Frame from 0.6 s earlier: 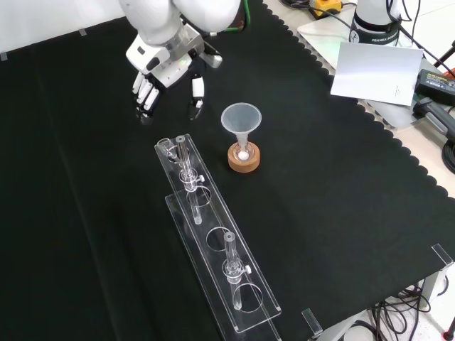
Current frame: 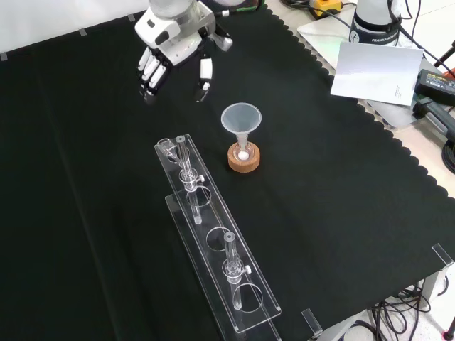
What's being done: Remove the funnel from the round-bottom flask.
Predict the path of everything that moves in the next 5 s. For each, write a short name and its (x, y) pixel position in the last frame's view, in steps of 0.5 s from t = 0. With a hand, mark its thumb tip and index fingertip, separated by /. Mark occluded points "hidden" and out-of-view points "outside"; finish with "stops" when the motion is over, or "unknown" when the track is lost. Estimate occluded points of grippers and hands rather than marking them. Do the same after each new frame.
white five-fingered robot hand: (198, 101)/(150, 102) (226, 91)/(172, 91) (253, 81)/(193, 79) (272, 84)/(209, 83) (280, 97)/(216, 98) (281, 110)/(217, 113) (280, 114)/(216, 119) (276, 123)/(214, 129) (271, 125)/(211, 131) (270, 129)/(210, 136) (264, 129)/(212, 137)

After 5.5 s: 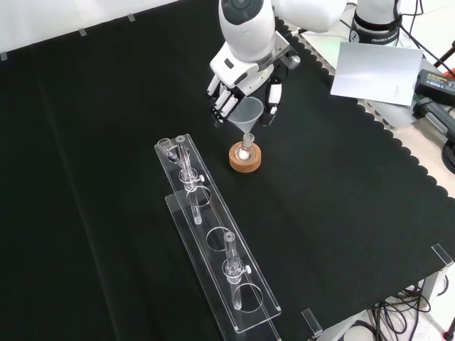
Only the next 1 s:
translucent plastic funnel: (245, 116) (249, 112) (253, 101)
white five-fingered robot hand: (263, 124)/(218, 126) (267, 121)/(222, 122) (272, 112)/(226, 111)

